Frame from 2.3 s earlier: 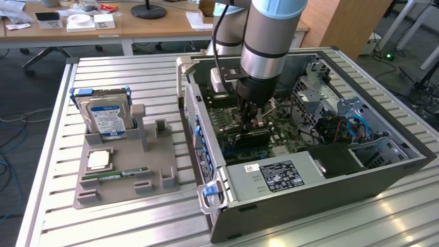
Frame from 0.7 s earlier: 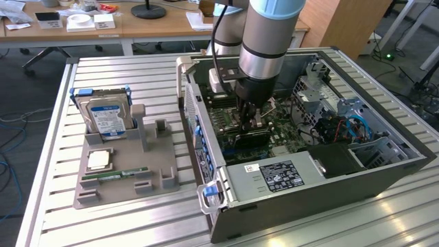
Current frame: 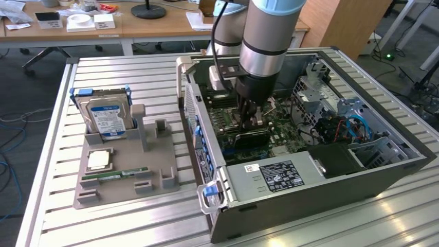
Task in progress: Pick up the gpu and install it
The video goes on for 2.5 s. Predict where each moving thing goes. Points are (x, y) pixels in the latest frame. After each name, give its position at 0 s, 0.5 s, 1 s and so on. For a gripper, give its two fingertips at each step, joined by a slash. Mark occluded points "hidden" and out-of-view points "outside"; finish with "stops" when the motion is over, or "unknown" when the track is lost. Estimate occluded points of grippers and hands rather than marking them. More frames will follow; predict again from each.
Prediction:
gripper: (243, 131)/(243, 131) (244, 127)/(244, 127) (245, 121)/(246, 121) (247, 115)/(247, 115) (248, 110)/(248, 110) (248, 110)/(249, 110)

